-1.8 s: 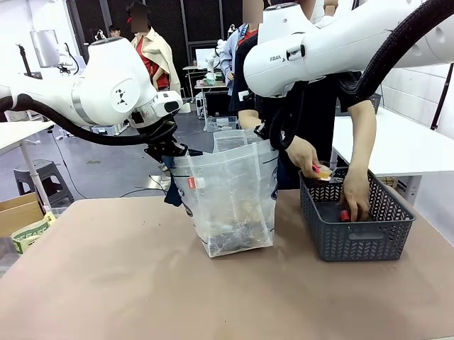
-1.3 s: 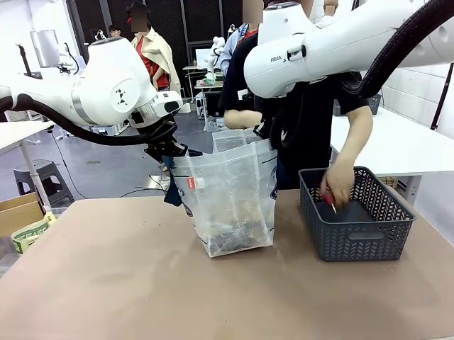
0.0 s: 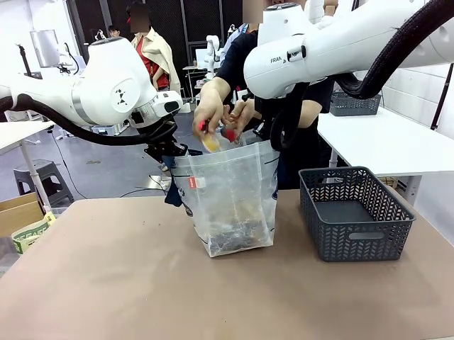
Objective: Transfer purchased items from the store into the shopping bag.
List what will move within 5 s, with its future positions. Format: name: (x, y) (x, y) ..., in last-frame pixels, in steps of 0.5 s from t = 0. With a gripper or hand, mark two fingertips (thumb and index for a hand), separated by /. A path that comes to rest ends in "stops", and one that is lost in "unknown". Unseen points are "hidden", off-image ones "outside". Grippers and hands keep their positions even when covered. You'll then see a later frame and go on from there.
translucent shopping bag: (227, 195) (228, 195) (228, 195) (228, 195) (226, 190) (223, 186) (221, 183) stops
dark gray plastic basket: (355, 215) (355, 215) (355, 215) (355, 215) (355, 215) (355, 215) (355, 215) (361, 194) (383, 147) (392, 134) (396, 131)
hand on the left: (211, 131)/(201, 139) (223, 153)/(211, 161) (224, 120)/(220, 132) (250, 136)/(245, 142) outside outside outside outside outside outside outside
hand on the right: (231, 117)/(236, 137) (228, 112)/(233, 119) outside (323, 178)/(330, 186) (333, 178)/(339, 186) (333, 178)/(340, 185) (319, 172)/(328, 183) (335, 154)/(330, 167) (348, 124)/(338, 138) outside outside
robot's left gripper: (179, 174)/(179, 174) (180, 174)/(180, 174) (183, 176)/(182, 176) (182, 177)/(182, 177) (183, 175)/(183, 175) (184, 166)/(184, 166) (182, 165)/(182, 165) stops

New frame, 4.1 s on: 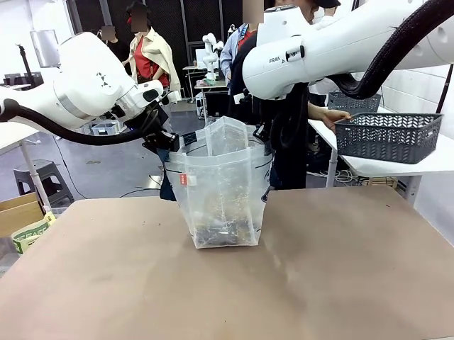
translucent shopping bag: (220, 182) (220, 182) (220, 182) (220, 182) (220, 182) (220, 182) (220, 182) (223, 183) (226, 183) stops
dark gray plastic basket: (388, 137) (392, 134) (397, 131) stops
hand on the left: outside outside (377, 125)/(386, 133) (353, 143)/(356, 151) (316, 176)/(311, 184) (305, 191)/(300, 198) (309, 191)/(304, 198) stops
hand on the right: (350, 117)/(340, 132) outside outside outside outside outside outside outside (341, 99)/(340, 105) (343, 102)/(344, 107) (348, 105)/(347, 110)
robot's left gripper: (180, 165)/(180, 165) (180, 165)/(180, 165) (180, 165)/(180, 165) (180, 165)/(180, 165) (180, 165)/(180, 165) (180, 165)/(180, 165) (180, 165)/(180, 165) (184, 164)/(183, 164) (196, 160)/(196, 160) (200, 160)/(200, 160) (211, 160)/(211, 160)
robot's right gripper: (271, 154)/(271, 154) (271, 154)/(271, 154) (271, 154)/(271, 154) (271, 154)/(271, 154) (271, 154)/(271, 154) (271, 154)/(271, 154) (271, 154)/(271, 154) (274, 154)/(274, 155) (269, 155)/(268, 155) (266, 154)/(266, 154) (253, 155)/(253, 155)

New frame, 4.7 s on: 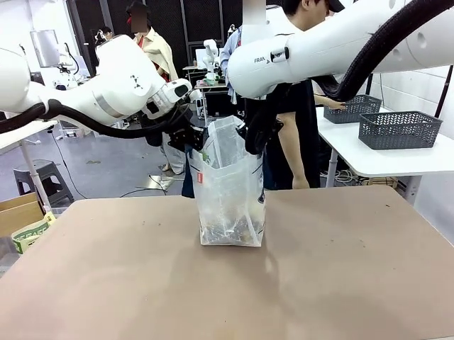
dark gray plastic basket: (353, 108) (360, 111) (368, 114) (374, 117) stops
hand on the left: (309, 189)/(304, 197) (308, 189)/(303, 197) (308, 189)/(303, 196) (307, 188)/(302, 196) (303, 188)/(298, 195) (298, 188)/(292, 195) (293, 187)/(291, 194) (280, 183)/(283, 190) (266, 179)/(269, 186) (267, 176)/(268, 183) (268, 174)/(269, 181)
hand on the right: (344, 103)/(345, 108) (350, 105)/(349, 111) (357, 107)/(353, 114) (362, 108)/(357, 116) outside outside outside outside outside outside outside
robot's left gripper: (204, 160)/(204, 160) (212, 158)/(211, 158) (213, 159)/(213, 159) (224, 160)/(223, 160) (225, 160)/(225, 160) (228, 160)/(228, 160) (238, 152)/(231, 155) (240, 144)/(224, 152) (245, 145)/(227, 155) (248, 146)/(230, 155) (242, 144)/(225, 152)
robot's right gripper: (260, 154)/(260, 154) (254, 156)/(253, 156) (252, 157)/(252, 157) (245, 159)/(244, 159) (245, 157)/(244, 157) (247, 157)/(246, 157) stops

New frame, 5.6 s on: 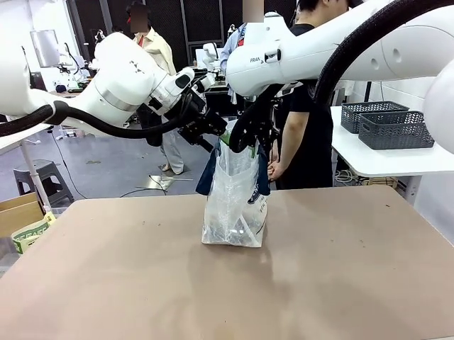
translucent shopping bag: (235, 188) (235, 187) (233, 186) (232, 185) (228, 185) (220, 183) (218, 183) (220, 185) (220, 187) stops
robot's left gripper: (232, 144)/(214, 150) (227, 150)/(208, 153) (217, 155)/(204, 155) (212, 153)/(208, 153) (198, 150)/(197, 150) (192, 142)/(192, 142) (196, 142)/(196, 142) (194, 154)/(194, 154) (194, 150)/(194, 150) (189, 157)/(189, 157) (190, 159)/(189, 159)
robot's right gripper: (255, 158)/(254, 158) (254, 158)/(254, 158) (252, 158)/(252, 158) (251, 158)/(251, 158) (252, 157)/(252, 157) (252, 152)/(251, 152) (249, 149)/(248, 149) (247, 148)/(247, 148) (248, 149)/(248, 149) (257, 154)/(257, 154) (259, 150)/(259, 150)

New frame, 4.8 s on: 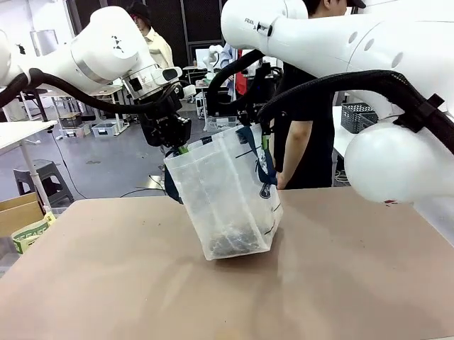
translucent shopping bag: (225, 190) (217, 188) (221, 194) (223, 199) (215, 192) (206, 193) stops
robot's left gripper: (188, 159)/(187, 159) (190, 153)/(190, 153) (191, 153)/(190, 153) (196, 151)/(196, 151) (196, 146)/(196, 146) (190, 162)/(190, 162) (187, 156)/(187, 156) (185, 157)/(185, 157) (186, 159)/(186, 159) (187, 159)/(185, 159) (200, 158)/(189, 162)
robot's right gripper: (263, 150)/(263, 150) (254, 154)/(254, 154) (279, 174)/(279, 174) (251, 162)/(251, 162) (240, 160)/(240, 160) stops

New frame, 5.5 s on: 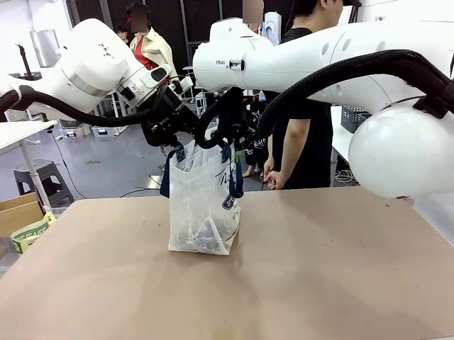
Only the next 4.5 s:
hand on the left: (265, 179)/(269, 188) (266, 179)/(269, 188) (267, 179)/(270, 188) (267, 179)/(270, 188) (267, 179)/(270, 188) (266, 179)/(270, 188) (264, 178)/(268, 187) (259, 173)/(262, 181) (256, 171)/(258, 179) (255, 171)/(258, 179)
hand on the right: (265, 172)/(267, 178) (265, 172)/(268, 178) (266, 172)/(268, 178) (266, 172)/(269, 178) (266, 172)/(269, 178) (266, 172)/(269, 178) (263, 170)/(266, 176) (258, 166)/(261, 172) (254, 164)/(257, 171) (253, 164)/(256, 171)
robot's left gripper: (205, 146)/(187, 154) (210, 148)/(192, 157) (216, 153)/(198, 162) (218, 162)/(200, 168) (215, 168)/(201, 171) (209, 175)/(204, 175) (206, 171)/(205, 171) stops
robot's right gripper: (235, 163)/(234, 163) (230, 164)/(230, 164) (226, 164)/(225, 164) (226, 164)/(226, 164) (227, 164)/(226, 164) (226, 164)/(225, 164) (225, 162)/(225, 162) (224, 161)/(223, 160) (234, 152)/(223, 148) (259, 131)/(234, 118)

